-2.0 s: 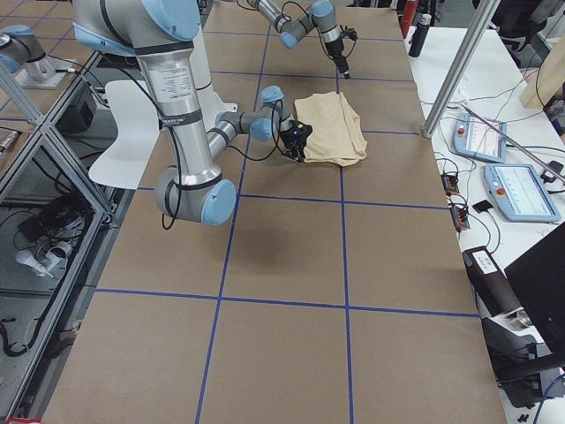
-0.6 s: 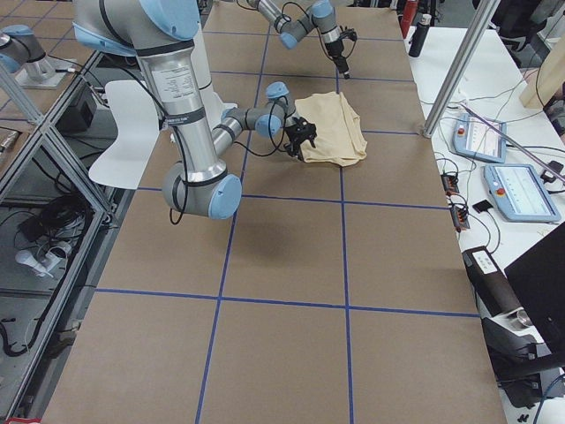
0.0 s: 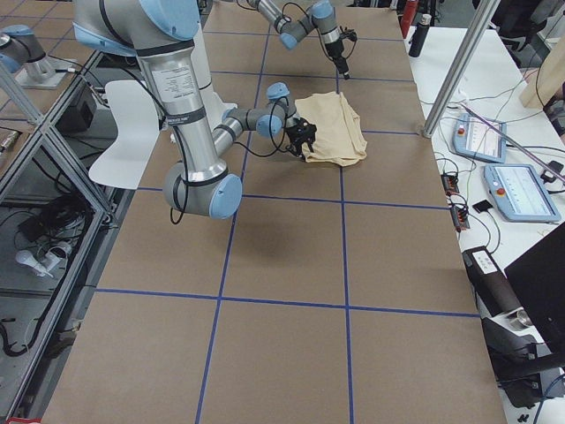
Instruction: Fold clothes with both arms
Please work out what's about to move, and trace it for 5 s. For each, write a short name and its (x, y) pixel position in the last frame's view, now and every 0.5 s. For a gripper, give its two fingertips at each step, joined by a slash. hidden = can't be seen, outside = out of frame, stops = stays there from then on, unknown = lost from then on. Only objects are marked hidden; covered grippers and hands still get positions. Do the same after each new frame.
pale yellow garment: (332, 129) (332, 128) (313, 131) (293, 134) (288, 137) (283, 139) stops
robot's left gripper: (342, 74)/(347, 80) (342, 74)/(347, 80) (342, 74)/(347, 79) (333, 73)/(338, 75) (319, 69)/(324, 69) (294, 71)/(299, 74) (288, 75)/(294, 79) (284, 80)/(289, 85) (281, 89)/(286, 94) (280, 95)/(284, 100) (282, 99)/(286, 104)
robot's right gripper: (312, 152)/(304, 159) (309, 155)/(308, 156) (287, 140)/(286, 140) (241, 134)/(240, 135) (242, 135)/(232, 144) (277, 123)/(265, 137) (304, 127)/(294, 143) (312, 133)/(304, 149) (314, 137)/(307, 153) stops

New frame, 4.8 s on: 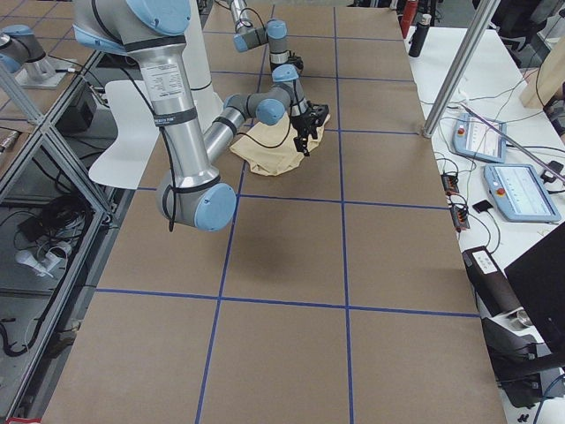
pale yellow garment: (280, 140) (280, 140) (280, 140) (280, 140) (281, 139) (286, 136) (302, 127) (313, 122) stops
robot's left gripper: (281, 98)/(285, 103) (283, 100)/(287, 106) (284, 103)/(287, 107) (289, 103)/(289, 104) (292, 102)/(292, 102) (307, 95)/(307, 95) (343, 90)/(343, 90) (365, 89)/(367, 91) (352, 74)/(356, 77) (345, 67)/(349, 70) (342, 66)/(345, 69)
robot's right gripper: (315, 140)/(308, 156) (315, 142)/(308, 157) (315, 143)/(308, 159) (315, 144)/(308, 159) (315, 145)/(308, 160) (315, 145)/(307, 161) (315, 147)/(307, 162) (313, 146)/(305, 161) (302, 127)/(289, 141) (281, 112)/(266, 126) (276, 117)/(260, 127)

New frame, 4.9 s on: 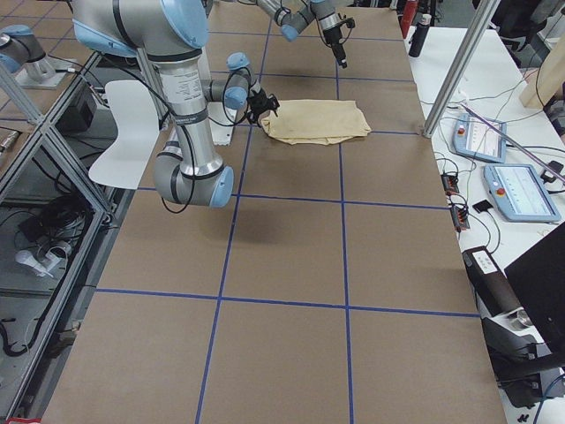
robot's left gripper: (342, 66)/(345, 68) (341, 66)/(345, 69) (341, 66)/(344, 69) (341, 66)/(345, 69) (341, 66)/(345, 69) (341, 66)/(345, 69) (341, 66)/(345, 69) (341, 66)/(345, 69) (341, 66)/(345, 69) (337, 69)/(343, 71) (314, 79)/(322, 78)
robot's right gripper: (276, 116)/(261, 127) (276, 122)/(262, 130) (277, 127)/(264, 134) (277, 127)/(266, 134) (279, 128)/(267, 134) (278, 128)/(266, 134) (277, 130)/(264, 136) (273, 132)/(269, 135) (272, 131)/(271, 131) (270, 132)/(270, 132) (267, 134)/(267, 134)

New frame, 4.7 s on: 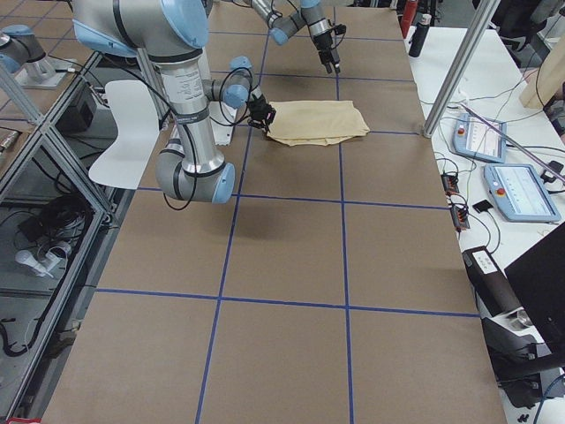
pale yellow garment: (315, 122) (314, 122) (313, 123) (313, 123) (313, 123) (313, 123) (313, 123) (313, 123) (312, 123) (310, 122) (303, 120)
robot's left gripper: (332, 73)/(339, 73) (303, 82)/(311, 81) (280, 88)/(287, 89) (267, 95)/(275, 97) (261, 98)/(270, 101) (258, 102)/(270, 104) (258, 103)/(271, 103) (261, 104)/(273, 104) (266, 106)/(271, 106) (266, 105)/(266, 105) (255, 94)/(256, 94)

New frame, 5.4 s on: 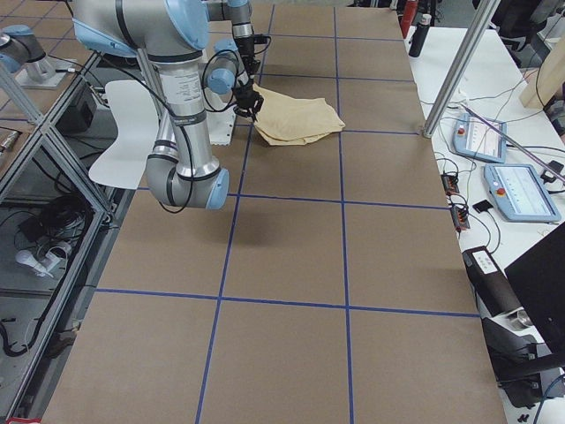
pale yellow garment: (292, 117) (300, 118) (308, 118) (316, 117) (322, 116) (328, 115) (330, 114) stops
robot's left gripper: (252, 85)/(252, 85) (268, 78)/(268, 78) (291, 80)/(291, 80) (322, 87)/(322, 87) (331, 90)/(332, 90) (335, 89)/(336, 89) (343, 86)/(344, 86) (351, 78)/(354, 78) (350, 71)/(353, 71) (325, 49)/(327, 52) (322, 19)/(317, 25)
robot's right gripper: (256, 122)/(256, 122) (277, 113)/(276, 114) (306, 108)/(306, 108) (330, 115)/(330, 115) (340, 118)/(340, 118) (348, 118)/(348, 118) (354, 117)/(351, 119) (364, 114)/(354, 121) (366, 122)/(351, 133) (354, 150)/(345, 166) (345, 200)/(345, 222)

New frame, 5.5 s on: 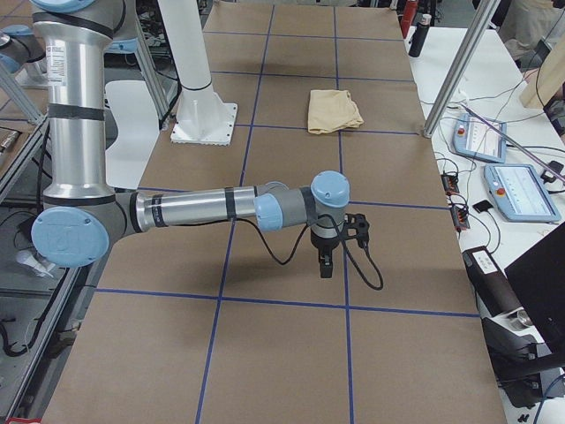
robot's left gripper: outside/(319, 3) outside outside outside outside outside outside outside outside stops
robot's right gripper: (322, 247)/(324, 274) (313, 252)/(315, 280) (314, 252)/(316, 280) (312, 259)/(314, 288) (315, 246)/(318, 275) (310, 235)/(309, 264) (311, 235)/(310, 265) (310, 241)/(309, 271) stops

